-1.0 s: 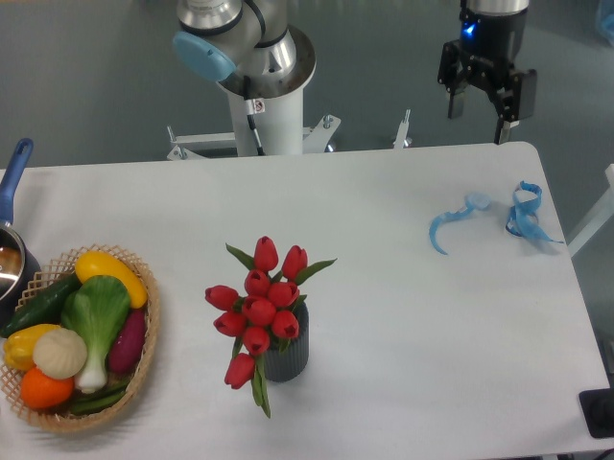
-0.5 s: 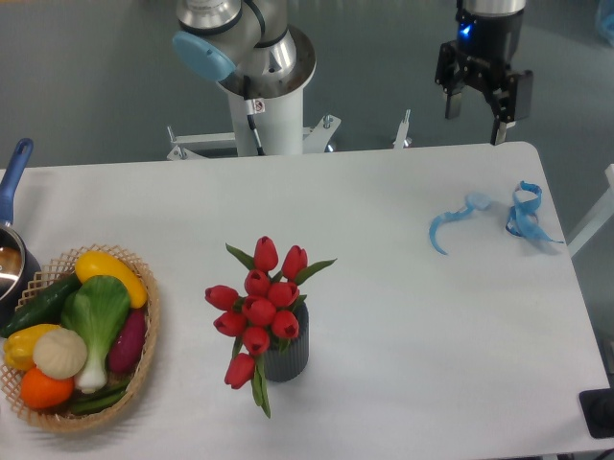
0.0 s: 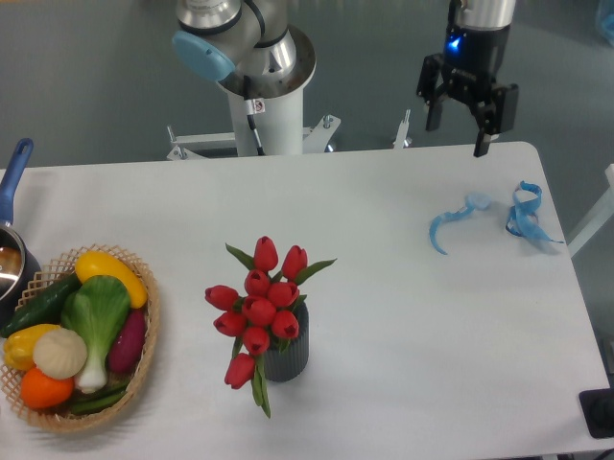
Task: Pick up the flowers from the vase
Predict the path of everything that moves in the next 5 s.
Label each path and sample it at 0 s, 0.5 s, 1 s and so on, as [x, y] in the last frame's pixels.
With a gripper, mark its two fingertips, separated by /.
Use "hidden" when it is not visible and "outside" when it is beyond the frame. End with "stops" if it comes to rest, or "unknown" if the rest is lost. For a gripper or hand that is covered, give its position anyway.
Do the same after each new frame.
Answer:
red tulip bouquet: [262, 312] [262, 312] [262, 312] [262, 312] [262, 312] [262, 312] [264, 315] [267, 313] [276, 303] [319, 273] [362, 243]
gripper: [477, 153]/[435, 128] [427, 197]/[373, 171] [376, 231]/[326, 199] [346, 266]/[300, 229] [329, 307]/[284, 268] [310, 333]/[268, 290] [294, 342]/[256, 298] [280, 332]/[266, 317] [276, 319]/[262, 306] [277, 297]/[259, 283] [325, 270]/[302, 257]

